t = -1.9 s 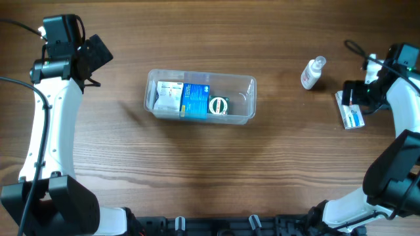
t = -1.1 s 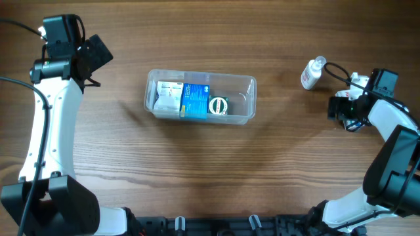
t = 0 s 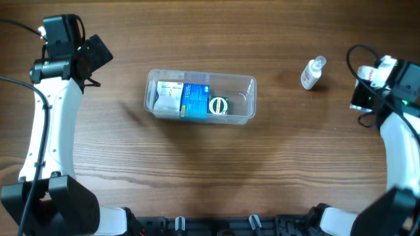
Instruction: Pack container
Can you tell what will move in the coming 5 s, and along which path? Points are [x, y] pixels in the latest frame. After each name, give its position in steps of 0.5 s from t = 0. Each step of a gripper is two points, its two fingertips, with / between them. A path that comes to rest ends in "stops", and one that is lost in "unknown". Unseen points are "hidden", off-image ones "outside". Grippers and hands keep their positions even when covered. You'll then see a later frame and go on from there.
white Panadol box: [364, 88] [313, 64] [228, 95] [210, 101] stops
small white bottle: [312, 73] hidden [312, 73] [312, 73] [312, 73] [312, 73] [312, 73] [312, 73] [312, 73] [313, 72] [306, 59]
robot's right gripper: [359, 87]/[373, 91] [300, 67]/[316, 64] [205, 99]/[214, 87] [199, 94]/[206, 79] [207, 87]/[214, 79] [237, 76]/[237, 76] [320, 61]/[327, 62] [303, 70]/[332, 67] [297, 72]/[323, 70] [304, 70]/[317, 69] [309, 53]/[317, 52]

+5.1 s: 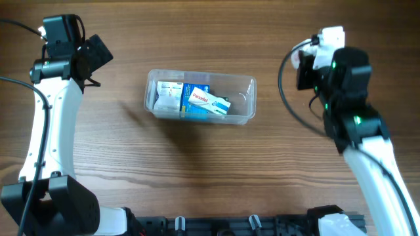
small white bottle: [304, 56] [244, 88] [239, 88] hidden hidden hidden [246, 96] stops
robot's right gripper: [302, 53]/[311, 52] [244, 87]/[253, 85] [238, 84]/[246, 82] [238, 92]/[246, 92] [238, 92]/[246, 92] [233, 91]/[252, 91] [228, 66]/[262, 63] [295, 97]/[338, 95] [364, 165]/[405, 158] [379, 186]/[414, 172] [305, 160]/[333, 133]

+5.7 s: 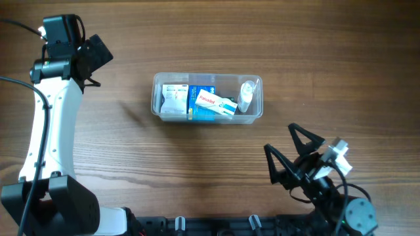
robot's left gripper: [69, 69]/[100, 51] [69, 69]/[100, 51] [69, 69]/[100, 51] [69, 69]/[100, 51] [69, 69]/[100, 51] [69, 69]/[100, 51] [69, 69]/[100, 51] [69, 69]/[100, 51] [69, 69]/[100, 51] [69, 69]/[100, 51] [58, 58]/[93, 37]
robot's right gripper: [267, 145]/[289, 124] [255, 147]/[275, 128] [250, 148]/[272, 132] [249, 150]/[274, 130] [247, 149]/[274, 130] [250, 146]/[278, 128] [259, 139]/[290, 123] [292, 122]/[328, 118] stops

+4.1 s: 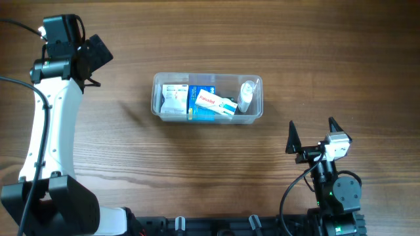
robot's left gripper: [69, 69]/[100, 51] [69, 69]/[100, 51] [57, 63]/[94, 42] [87, 130]/[119, 114] [93, 130]/[122, 118] [96, 130]/[126, 120] [103, 126]/[138, 123] stops

